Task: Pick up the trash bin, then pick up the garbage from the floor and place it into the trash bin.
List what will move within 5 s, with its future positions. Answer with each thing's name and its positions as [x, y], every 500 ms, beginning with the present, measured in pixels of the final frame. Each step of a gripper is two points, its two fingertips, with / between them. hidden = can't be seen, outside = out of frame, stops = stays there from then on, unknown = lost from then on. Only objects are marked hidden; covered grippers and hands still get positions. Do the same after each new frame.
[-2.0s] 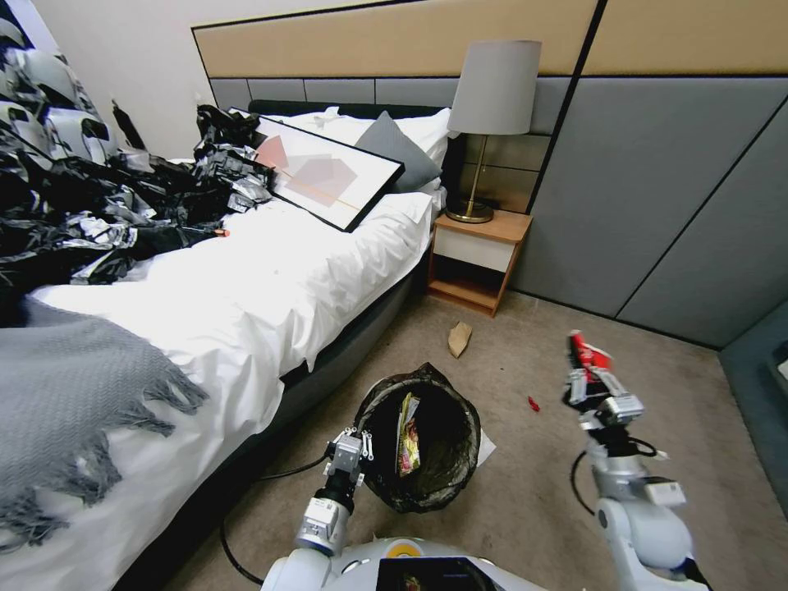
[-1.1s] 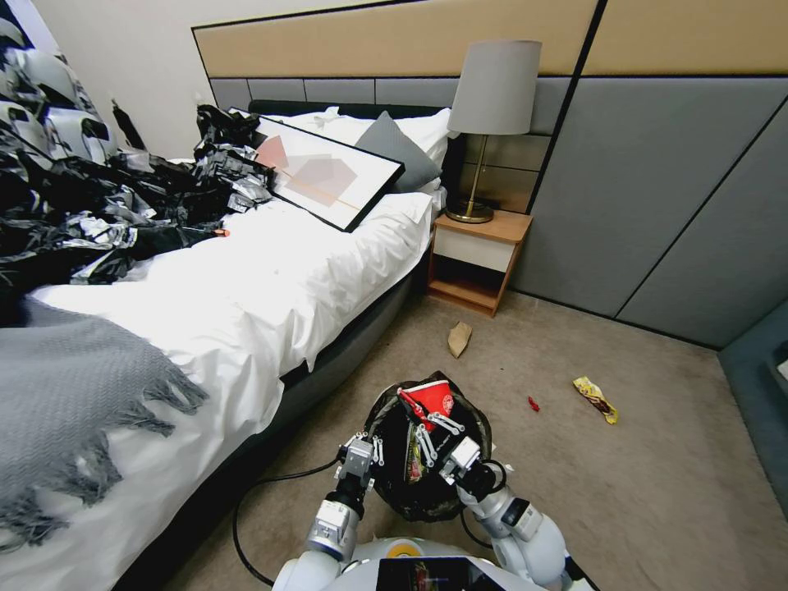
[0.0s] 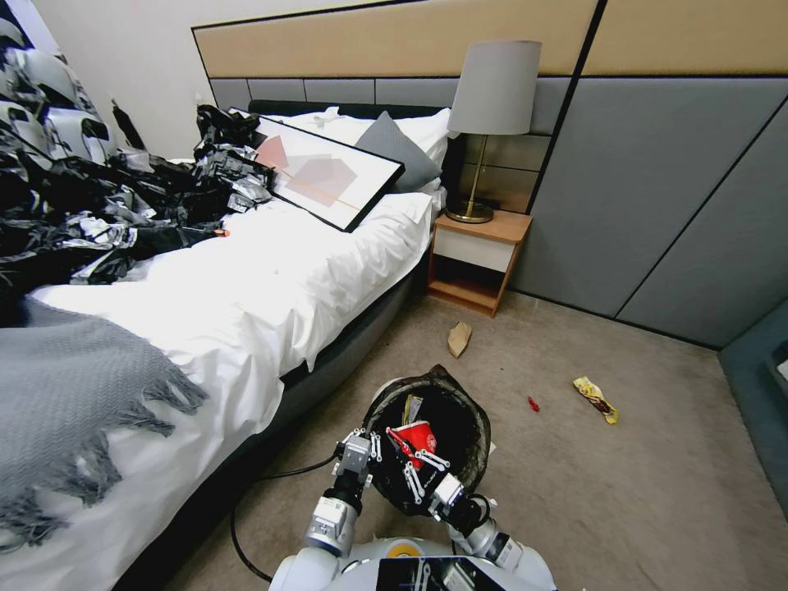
yellow snack wrapper: [596, 399] [596, 399] [596, 399] [596, 399] [596, 399] [596, 399] [596, 399] [591, 396] [563, 382] [518, 362] [502, 356]
small red candy wrapper: [533, 404] [533, 404] [533, 404] [533, 404] [533, 404] [533, 404] [533, 404] [530, 402] [507, 392] [470, 379] [457, 376]
robot's right gripper: [390, 437]/[389, 437] [406, 422]/[397, 431] [419, 409]/[389, 438] [440, 392]/[397, 430] [546, 350]/[485, 366] [621, 380]/[554, 378] [647, 408]/[581, 397] [650, 403]/[583, 393] [653, 401]/[585, 391] [647, 401]/[581, 391] [642, 399]/[576, 391]

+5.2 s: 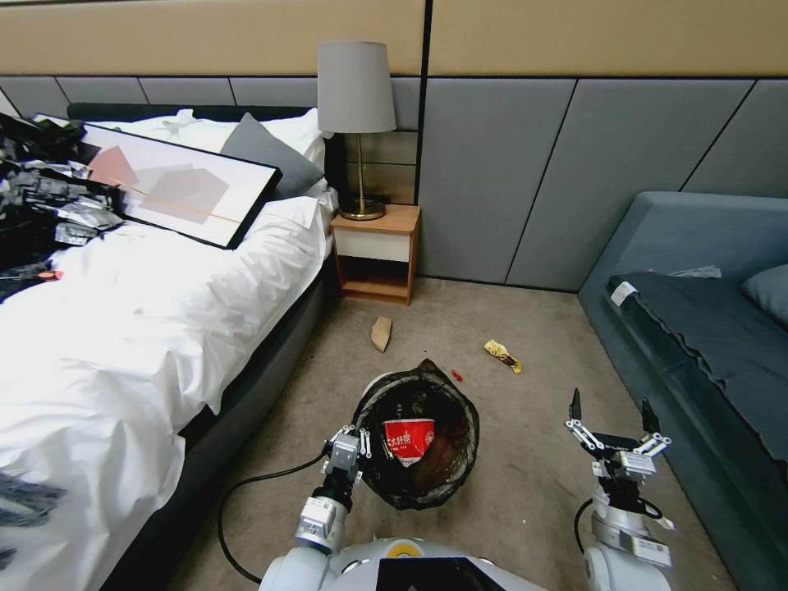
yellow snack wrapper: [502, 356] [513, 379] [524, 402] [531, 417] stops
small red candy wrapper: [457, 376] hidden hidden [475, 446] stops
robot's right gripper: [641, 398]/[575, 391] [639, 399]/[574, 392] [634, 399]/[570, 393] [628, 390]/[564, 386] [606, 375]/[548, 376] [546, 369]/[506, 380] [529, 382]/[498, 398] [530, 386]/[505, 403] [533, 392]/[508, 407] [531, 398]/[505, 409] [534, 412]/[507, 418]

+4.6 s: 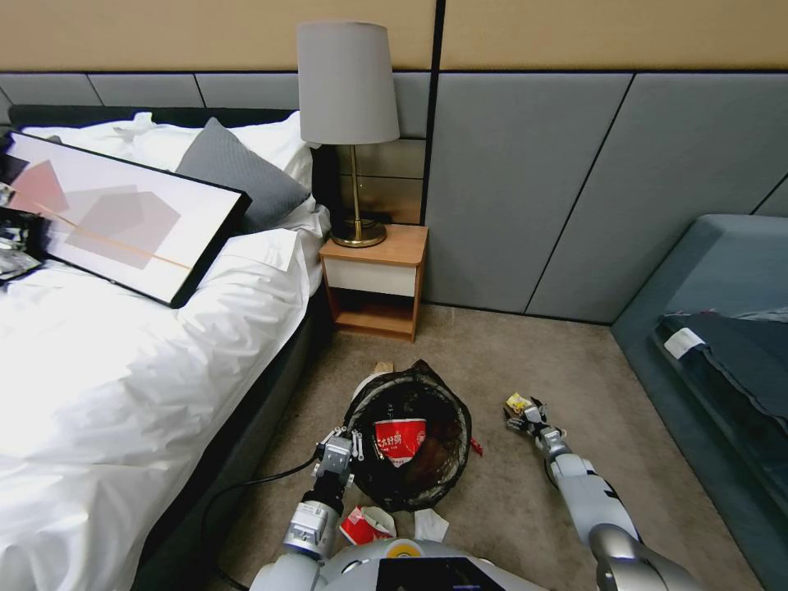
yellow snack wrapper: [531, 416] [531, 416] [537, 417] [533, 412] [529, 407] [519, 390] [500, 354] [452, 387] [426, 410] [420, 414] [414, 422]
robot's right gripper: [530, 399]/[504, 410] [537, 415]/[509, 419] [543, 415]/[521, 416] [534, 413]/[528, 414] [525, 411]/[525, 411] [517, 381]/[517, 381] [502, 348]/[502, 348] [424, 391]/[424, 391] [396, 425]/[396, 425] [401, 422]/[401, 423] [408, 412]/[394, 425]

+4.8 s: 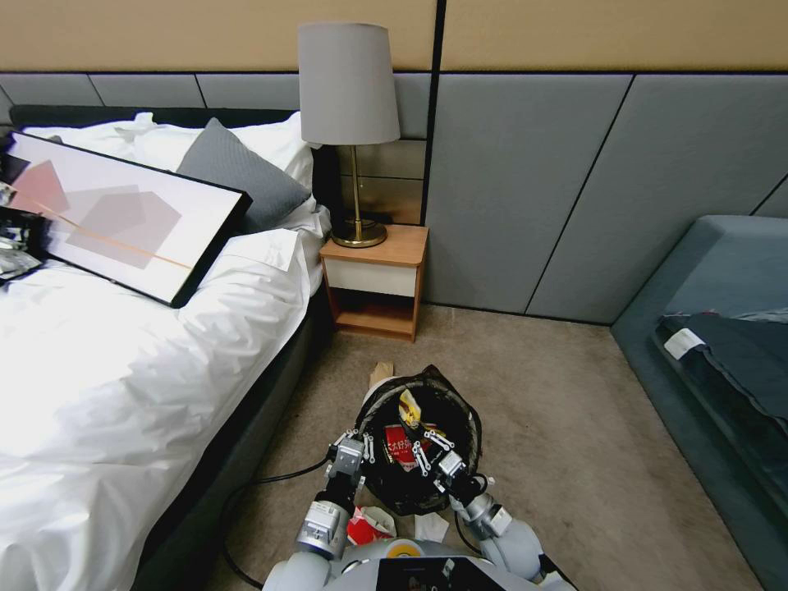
black-lined trash bin: [419, 443] [414, 441] [410, 438] [406, 436] [391, 427] [389, 425] [390, 425] [392, 426] stops
flattened red paper cup: [404, 446] [403, 442] [401, 439] [400, 436] [387, 427] [385, 425] [386, 424] [388, 425] stops
yellow snack wrapper: [416, 416] [410, 430] [403, 444] [396, 458] [383, 450] [381, 448] [383, 448] [384, 449] stops
robot's left gripper: [371, 411]/[371, 412] [371, 411]/[372, 411] [371, 411]/[372, 411] [358, 406]/[359, 407] [340, 398]/[340, 398] [341, 398]/[342, 398] [341, 398]/[342, 398] [343, 399]/[344, 399] stops
robot's right gripper: [405, 415]/[397, 421] [414, 406]/[388, 431] [429, 392]/[391, 425] [544, 357]/[485, 366] [582, 379]/[522, 377] [581, 382]/[522, 380] [517, 383]/[476, 390] [485, 405]/[454, 416] [487, 429]/[458, 440] [489, 439]/[461, 450] [492, 443]/[465, 453]

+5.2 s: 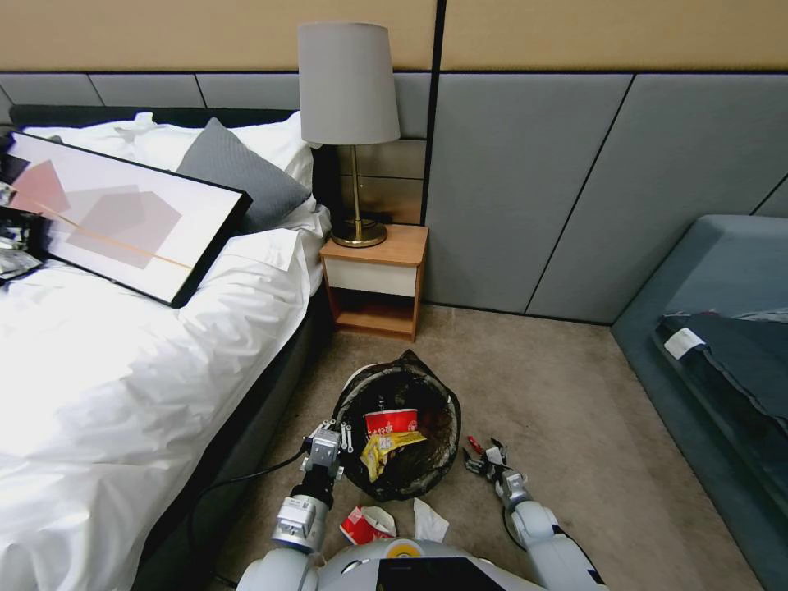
small red candy wrapper: [474, 446] [474, 446] [477, 446] [479, 447] [476, 430] [461, 387] [436, 366] [393, 414] [397, 417] [418, 427] [421, 429]
robot's right gripper: [490, 440]/[463, 450] [486, 436]/[461, 446] [481, 447]/[468, 452] [479, 452]/[479, 452] [482, 448]/[482, 448] [477, 367]/[476, 367] [419, 369]/[419, 370] [385, 424]/[385, 424] [394, 410]/[391, 415] [409, 396]/[385, 422] [420, 384]/[385, 420]

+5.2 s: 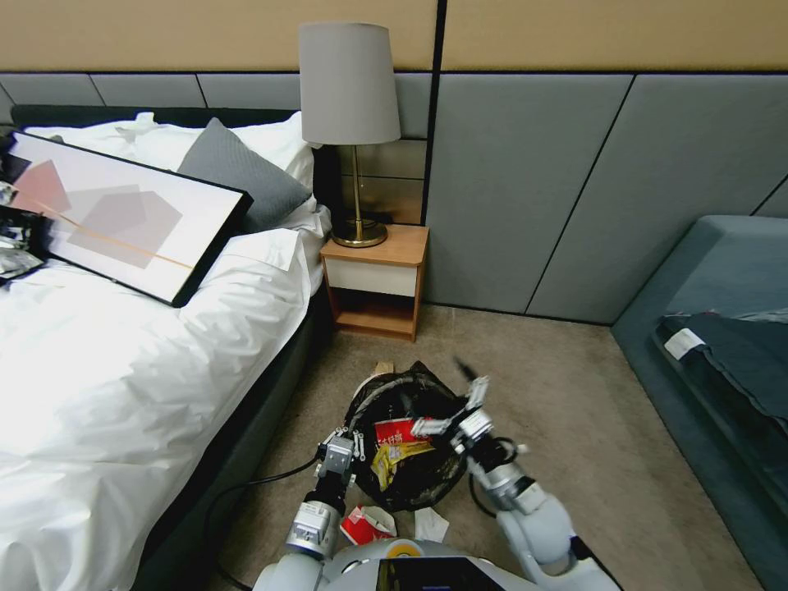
robot's right gripper: [450, 352]/[405, 382] [540, 354]/[485, 363] [550, 372]/[496, 376] [555, 367]/[501, 370] [553, 363]/[499, 367] [551, 360]/[497, 365] [550, 359]/[496, 365] [545, 357]/[493, 362] [524, 346]/[483, 346] [491, 360]/[458, 361] [477, 376]/[449, 377]

